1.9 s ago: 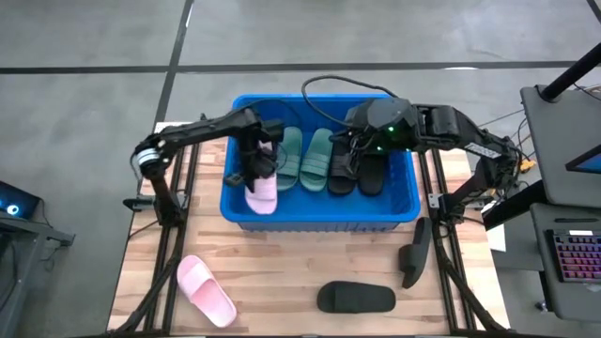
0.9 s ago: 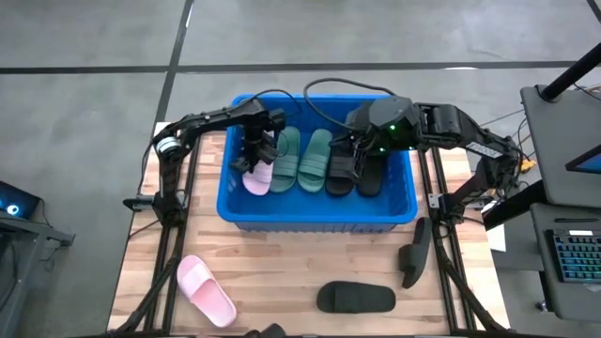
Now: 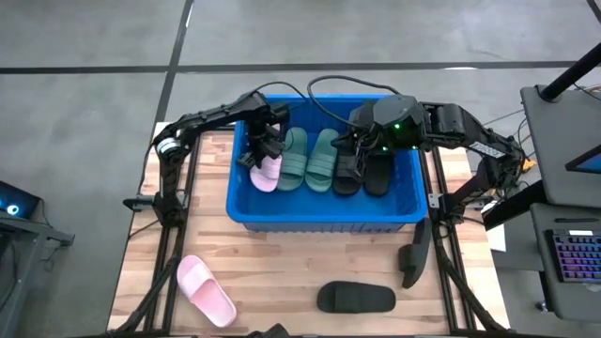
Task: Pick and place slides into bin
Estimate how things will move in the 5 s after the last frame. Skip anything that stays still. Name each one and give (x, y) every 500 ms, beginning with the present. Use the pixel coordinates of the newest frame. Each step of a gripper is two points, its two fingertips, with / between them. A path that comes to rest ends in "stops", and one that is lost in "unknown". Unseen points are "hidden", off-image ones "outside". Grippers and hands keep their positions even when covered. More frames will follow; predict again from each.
pink slide sandal: (269, 158) (266, 161) (264, 153) (272, 160) (280, 167) (298, 176) (292, 192) (283, 202) (281, 204) (279, 206) (276, 206)
robot's left gripper: (260, 166)/(260, 166) (257, 170)/(257, 170) (257, 163)/(257, 163) (257, 164)/(257, 164) (278, 178)/(278, 178) (315, 178)/(315, 178) (310, 190)/(310, 190) (301, 201)/(301, 201) (296, 207)/(296, 207) (295, 208)/(295, 208) (291, 210)/(292, 210)
robot's right gripper: (332, 143)/(332, 143) (332, 144)/(332, 144) (332, 144)/(332, 144) (339, 139)/(340, 139) (344, 137)/(344, 137) (349, 133)/(349, 132) (353, 131)/(353, 131) (348, 135)/(349, 135) (350, 134)/(350, 134) (352, 131)/(352, 130) (353, 127)/(353, 127)

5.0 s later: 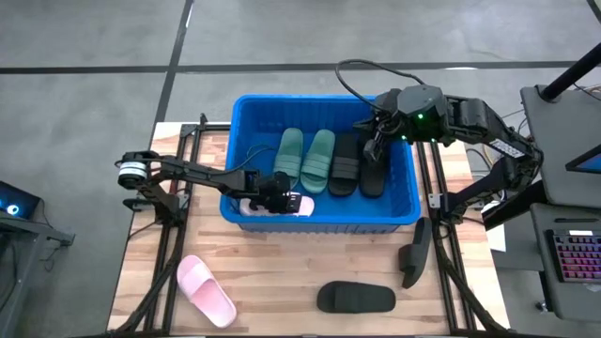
pink slide sandal: (276, 206) (276, 207) (277, 207) (290, 206) stops
robot's left gripper: (291, 210)/(292, 210) (289, 209)/(297, 210) (283, 213)/(296, 214) (294, 210)/(305, 211) (282, 213)/(295, 215) (287, 179)/(296, 178) (276, 188)/(279, 197) (258, 252)/(265, 265) (223, 280)/(235, 292) (198, 292)/(211, 303) (188, 277)/(199, 287)
robot's right gripper: (353, 127)/(353, 127) (357, 126)/(357, 125) (359, 126)/(359, 126) (360, 127)/(360, 127) (360, 127)/(360, 127) (364, 126)/(365, 125) (373, 129)/(373, 129) (369, 146)/(369, 146) (360, 169)/(360, 169) (353, 195)/(354, 195) (344, 211)/(344, 211)

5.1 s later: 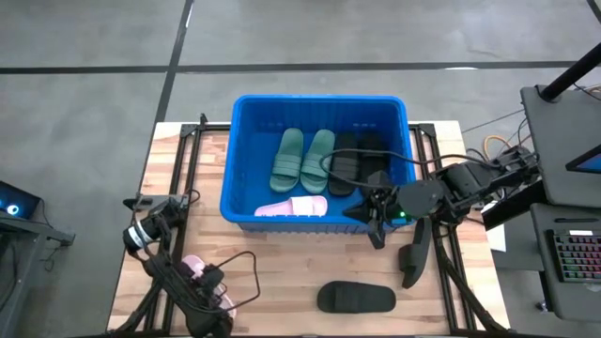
pink slide sandal: (208, 289) (222, 308) (244, 243) (268, 159) (271, 150) (266, 151) (261, 151) (260, 156) stops
robot's left gripper: (186, 274)/(195, 282) (210, 292)/(210, 292) (253, 217)/(253, 217) (261, 130)/(261, 130) (273, 128)/(273, 128) (263, 124)/(263, 124) (257, 131)/(257, 131) (259, 138)/(259, 138) (259, 143)/(259, 143) (260, 138)/(261, 147) (254, 120)/(258, 136)
robot's right gripper: (343, 212)/(343, 212) (342, 213)/(343, 213) (342, 213)/(342, 213) (353, 180)/(353, 180) (348, 156)/(348, 156) (346, 146)/(346, 146) (340, 131)/(340, 131) (335, 133)/(335, 133) (335, 134)/(335, 134) (335, 136)/(335, 136) (348, 134)/(348, 133)

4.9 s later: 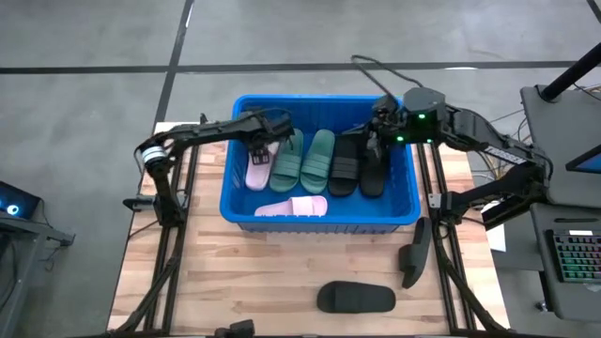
black slide sandal: (356, 298) (356, 298) (356, 298) (356, 298) (356, 298) (356, 298) (351, 300) (373, 232) (364, 188) (348, 191) (349, 201)
robot's left gripper: (254, 126)/(257, 142) (271, 116)/(284, 130) (295, 175)/(306, 191) (287, 191)/(298, 209) (287, 199)/(297, 217) (288, 200)/(298, 218) (288, 201)/(298, 220) (282, 189)/(292, 208) (268, 162)/(282, 179) (269, 160)/(283, 177) (268, 153)/(283, 169)
robot's right gripper: (341, 135)/(342, 135) (385, 156)/(385, 156) (403, 204)/(403, 204) (386, 269)/(386, 269) (369, 309)/(371, 309) (347, 300)/(358, 298) (337, 307)/(339, 306) (363, 274)/(363, 274) (352, 188)/(352, 188) (334, 196)/(334, 196) (333, 206)/(333, 206)

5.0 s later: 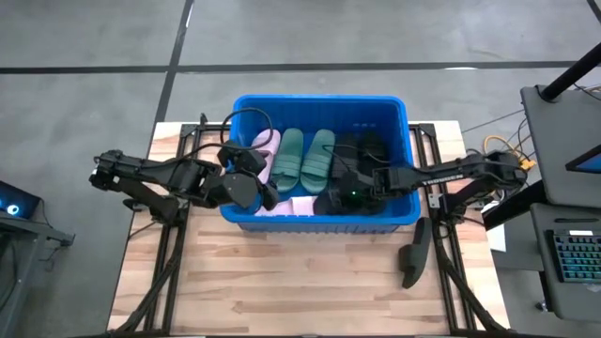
black slide sandal: (349, 201) (354, 208) (356, 208) (359, 209) stops
robot's right gripper: (333, 206)/(333, 206) (341, 216)/(341, 216) (346, 216)/(350, 217) (353, 216)/(369, 218) (358, 207)/(377, 208) (352, 205)/(372, 206) (353, 191)/(372, 191) (397, 272)/(408, 252) (397, 286)/(404, 265) (390, 280)/(395, 261) (403, 271)/(406, 253)

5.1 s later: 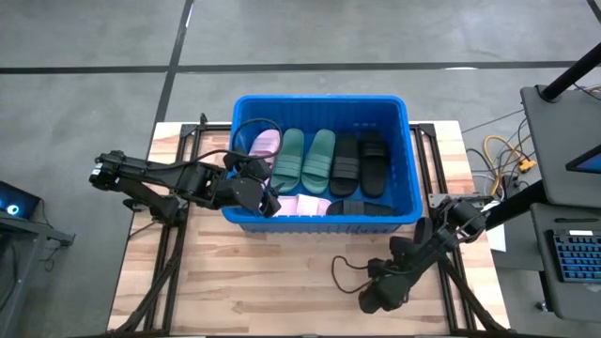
black slide sandal: (415, 253) (417, 253) (387, 249) (360, 238) (350, 198) (348, 163) (349, 145) (348, 146) (346, 157) (346, 164) (346, 165)
robot's left gripper: (271, 163)/(284, 180) (272, 163)/(284, 180) (272, 163)/(284, 180) (271, 162)/(283, 180) (266, 160)/(278, 177) (264, 155)/(277, 172) (262, 130)/(278, 143) (260, 113)/(275, 127) (263, 95)/(276, 111) (266, 94)/(278, 110) (272, 100)/(281, 116)
robot's right gripper: (405, 272)/(406, 253) (410, 263)/(410, 254) (413, 284)/(413, 284) (367, 233)/(367, 233) (363, 190)/(363, 190) (360, 150)/(361, 150) (365, 123)/(365, 123) (364, 127)/(364, 126) (358, 154)/(358, 153) (358, 165)/(358, 165) (362, 167)/(363, 167)

